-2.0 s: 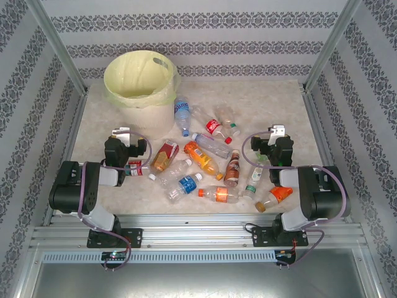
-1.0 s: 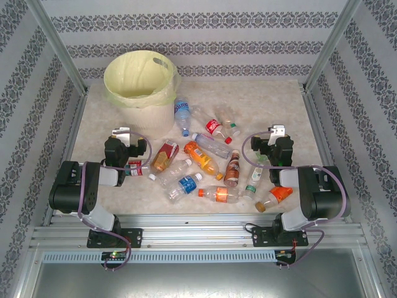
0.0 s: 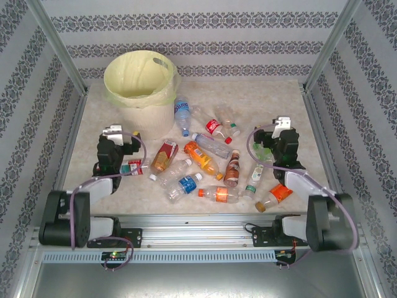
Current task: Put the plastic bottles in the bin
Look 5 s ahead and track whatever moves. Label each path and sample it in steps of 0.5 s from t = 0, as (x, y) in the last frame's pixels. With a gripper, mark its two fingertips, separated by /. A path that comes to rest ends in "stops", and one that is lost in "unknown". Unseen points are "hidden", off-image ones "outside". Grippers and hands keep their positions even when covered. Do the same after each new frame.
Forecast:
clear bottle with light green label: (263, 151) (263, 151) (263, 151) (263, 151) (263, 151) (265, 150) (268, 140) (257, 137) (238, 143) (233, 147) (231, 148)
robot's left gripper: (112, 132)/(134, 132) (132, 119)/(155, 122) (177, 133)/(190, 144) (180, 140)/(191, 150) (180, 140)/(191, 150) (180, 140)/(192, 150) (179, 139)/(191, 149) (182, 142)/(196, 149) (202, 156)/(217, 162) (218, 160)/(228, 166) (225, 164)/(232, 168)
robot's right gripper: (260, 127)/(282, 127) (267, 125)/(290, 133) (256, 143)/(277, 146) (252, 141)/(272, 140) (252, 147)/(269, 145) (254, 145)/(267, 143) (265, 132)/(276, 130) (251, 114)/(263, 116) (234, 128)/(244, 133) (230, 131)/(240, 136) (231, 131)/(240, 136)

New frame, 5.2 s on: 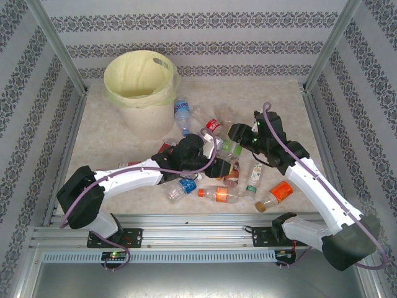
clear bottle with light green label: (231, 148) (231, 148) (218, 122) (174, 65) (145, 57) (147, 68) (148, 77) hidden hidden hidden hidden
robot's left gripper: (226, 164)/(232, 168) (227, 164)/(231, 166) (213, 143)/(218, 146) (169, 92)/(176, 94) (142, 80)/(149, 80) (142, 86)/(149, 86) (138, 91)/(148, 91) (133, 85)/(149, 84) (123, 76)/(146, 75) (147, 120)/(166, 123) (178, 141)/(189, 150)
robot's right gripper: (231, 131)/(240, 137) (228, 131)/(243, 140) (236, 133)/(252, 138) (235, 141)/(251, 143) (234, 143)/(250, 145) (233, 145)/(250, 147) (234, 146)/(251, 149) (235, 149)/(253, 152) (238, 156)/(258, 161) (244, 163)/(266, 169) (249, 167)/(269, 173)

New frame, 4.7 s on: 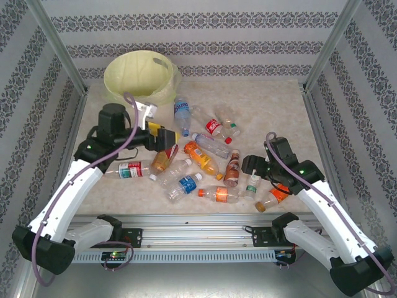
clear bottle with white label and dark green band: (254, 179) (254, 179) (254, 179) (254, 179) (254, 179) (254, 176) (253, 168) (250, 160) (248, 157) stops
robot's left gripper: (165, 128)/(178, 135) (180, 140)/(190, 150) (184, 142)/(194, 152) (184, 144)/(195, 153) (184, 144)/(195, 154) (183, 144)/(195, 154) (186, 150)/(199, 160) (202, 163)/(217, 170) (224, 163)/(237, 169) (236, 167)/(247, 173) (243, 167)/(250, 170)
robot's right gripper: (247, 165)/(267, 171) (249, 169)/(268, 175) (248, 167)/(267, 174) (246, 168)/(264, 174) (248, 170)/(263, 175) (250, 168)/(262, 172) (250, 157)/(262, 160) (247, 145)/(258, 149) (246, 140)/(256, 144) stops

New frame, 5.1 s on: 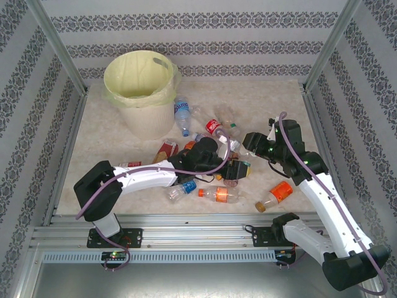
clear bottle with white label and dark green band: (247, 156) (246, 154) (236, 141) (211, 111) (172, 66) (145, 62) hidden hidden hidden hidden hidden
robot's left gripper: (244, 167)/(250, 170) (243, 166)/(248, 169) (232, 159)/(238, 162) (204, 130)/(212, 133) (166, 87)/(175, 89) (140, 77)/(149, 76) (136, 87)/(145, 86) (132, 87)/(149, 85) (126, 75)/(149, 72) (152, 98)/(172, 102) (201, 137)/(211, 148)
robot's right gripper: (246, 140)/(255, 144) (244, 138)/(259, 145) (241, 140)/(257, 146) (243, 150)/(257, 150) (244, 150)/(259, 150) (244, 150)/(259, 151) (243, 153)/(259, 156) (244, 154)/(260, 158) (243, 157)/(261, 161) (252, 165)/(272, 174) (272, 168)/(293, 183)

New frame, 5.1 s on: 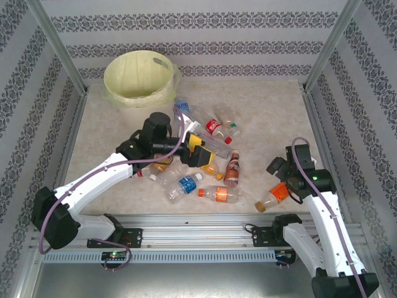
orange-label bottle with gold cap: (275, 196) (275, 196) (274, 196) (272, 195) (271, 195) (268, 191) (257, 177) (240, 163) (229, 155) (227, 152) (226, 146)
robot's left gripper: (205, 143)/(215, 155) (213, 153)/(222, 167) (210, 154)/(220, 168) (210, 154)/(220, 169) (211, 157)/(221, 171) (211, 157)/(222, 171) (212, 160)/(224, 172) (217, 165)/(228, 174) (220, 167)/(228, 172) (221, 167)/(225, 170) (218, 164)/(222, 168)
robot's right gripper: (275, 168)/(295, 184) (276, 176)/(294, 192) (272, 181)/(289, 197) (270, 180)/(284, 194) (268, 181)/(280, 194) (268, 180)/(278, 190) (263, 163)/(271, 172) (240, 146)/(248, 154) (231, 137)/(238, 145) (230, 136)/(237, 144) (239, 131)/(250, 144)

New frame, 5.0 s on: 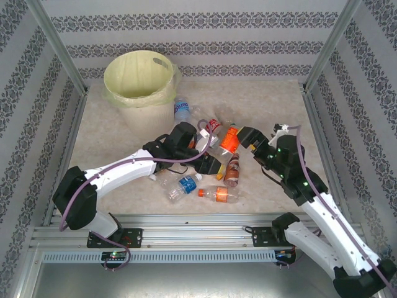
orange-label bottle with gold cap: (226, 146) (223, 130) (193, 84) (162, 56) hidden hidden hidden hidden hidden hidden hidden
robot's left gripper: (218, 164)/(222, 168) (212, 149)/(218, 153) (183, 105)/(192, 109) (154, 77)/(164, 78) (142, 81)/(151, 81) (137, 85)/(147, 84) (130, 83)/(152, 81) (131, 79)/(154, 78) (170, 122)/(187, 132) (181, 139)/(195, 151) (187, 142)/(200, 154)
robot's right gripper: (239, 131)/(250, 144) (240, 147)/(254, 151) (239, 153)/(254, 154) (239, 155)/(254, 157) (239, 157)/(255, 160) (237, 157)/(253, 161) (237, 157)/(252, 161) (238, 161)/(254, 166) (239, 169)/(257, 176) (237, 160)/(255, 166) (232, 156)/(246, 160)

